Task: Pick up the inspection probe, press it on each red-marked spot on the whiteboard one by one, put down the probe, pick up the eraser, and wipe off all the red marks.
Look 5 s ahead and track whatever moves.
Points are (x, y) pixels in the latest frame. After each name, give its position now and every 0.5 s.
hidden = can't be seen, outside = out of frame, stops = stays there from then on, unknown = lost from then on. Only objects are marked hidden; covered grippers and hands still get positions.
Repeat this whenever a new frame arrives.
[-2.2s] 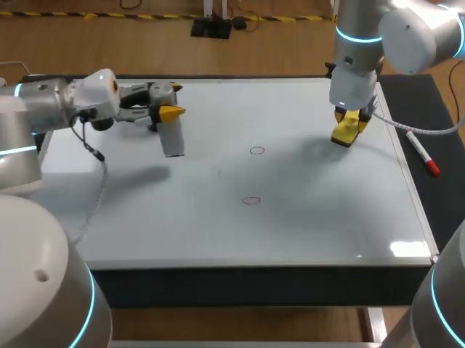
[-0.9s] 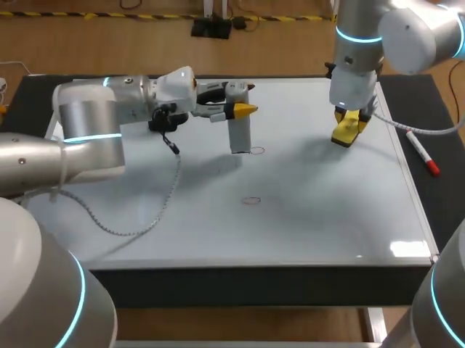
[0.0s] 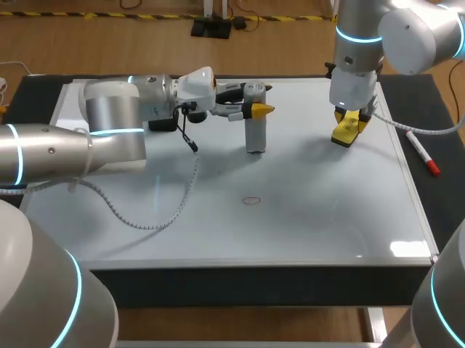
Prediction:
gray inspection probe: (255, 117) (256, 119) (256, 120) (252, 117) (229, 114) (193, 113) (150, 125) (132, 131) (124, 133) stops
yellow whiteboard eraser: (348, 127) (348, 127) (348, 127) (348, 127) (348, 127) (348, 127) (348, 127) (339, 127) (327, 128) (290, 133) (258, 141)
robot's left gripper: (267, 96) (268, 98) (268, 100) (267, 99) (244, 89) (204, 88) (156, 102) (127, 109) stops
robot's right gripper: (352, 125) (352, 125) (352, 125) (352, 125) (352, 125) (352, 125) (352, 125) (352, 125) (341, 124) (292, 129) (257, 138)

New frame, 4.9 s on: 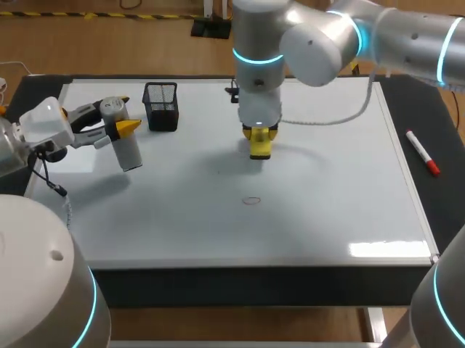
yellow whiteboard eraser: (260, 140) (243, 147) (241, 151) (244, 152) (254, 150) (266, 145) (275, 138) (302, 130) (336, 130) (344, 131) (344, 131)
robot's right gripper: (261, 136) (243, 143) (240, 146) (243, 148) (256, 146) (269, 145) (278, 134) (305, 126) (340, 128) (348, 128) (348, 128)

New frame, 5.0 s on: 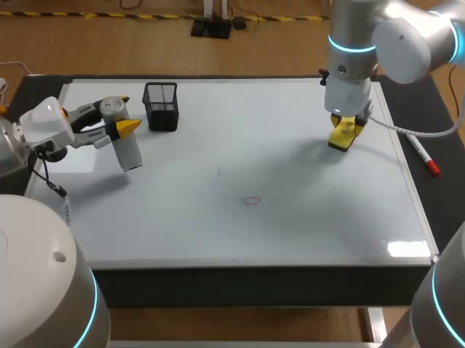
gray inspection probe: (121, 134) (137, 144) (176, 158) (213, 168) (230, 169) (247, 170) (251, 171) (252, 173) (251, 172) (243, 160) (211, 148)
robot's left gripper: (127, 109) (143, 123) (185, 138) (226, 149) (253, 153) (263, 151) (264, 154) (266, 155) (266, 155) (261, 147) (225, 128)

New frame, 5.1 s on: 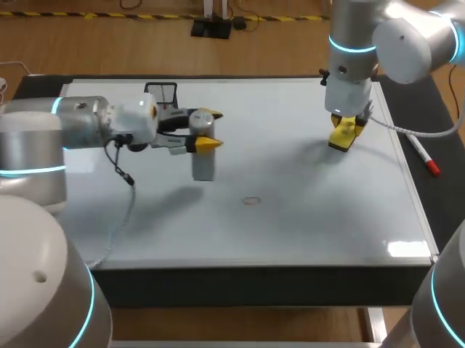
gray inspection probe: (203, 145) (164, 140) (145, 139) stops
yellow whiteboard eraser: (344, 131) (344, 131) (344, 131) (344, 131) (312, 143) (275, 163) (241, 182) (232, 197) (234, 202) (245, 198) (258, 192)
robot's left gripper: (216, 127) (175, 119) (153, 118) (148, 119) stops
robot's right gripper: (349, 129) (349, 129) (349, 129) (348, 128) (317, 138) (274, 158) (239, 177) (232, 192) (234, 196) (244, 194) (264, 192)

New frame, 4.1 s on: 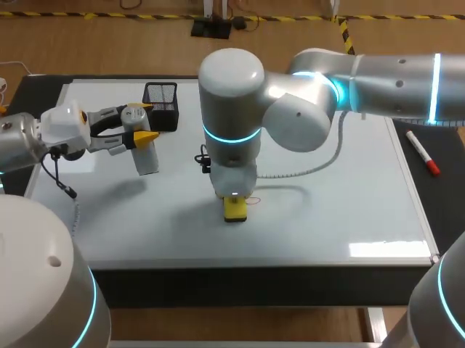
yellow whiteboard eraser: (235, 202) (247, 196) (260, 190) (272, 183) (278, 178) (283, 162) (289, 139) (289, 125) (289, 119) (292, 117) (293, 117)
robot's right gripper: (235, 196) (249, 194) (266, 191) (274, 175) (280, 172) (282, 159) (293, 132) (289, 119) (290, 116) (294, 114) (294, 114)

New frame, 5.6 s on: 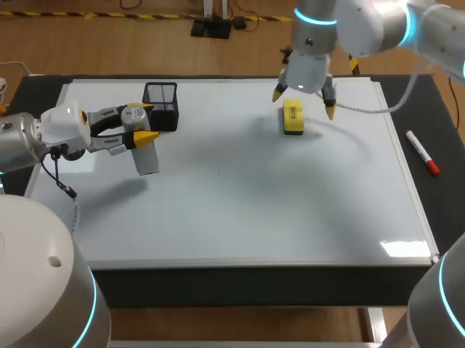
gray inspection probe: (141, 140) (141, 140) (141, 140) (141, 140) (141, 140) (137, 123) (140, 102) (144, 80) (147, 59) (153, 61) (153, 67)
robot's left gripper: (148, 119) (148, 119) (148, 119) (148, 119) (148, 119) (144, 101) (146, 60) (151, 40) (154, 35) (159, 39) (159, 46)
robot's right gripper: (304, 110) (321, 95) (339, 81) (352, 73) stops

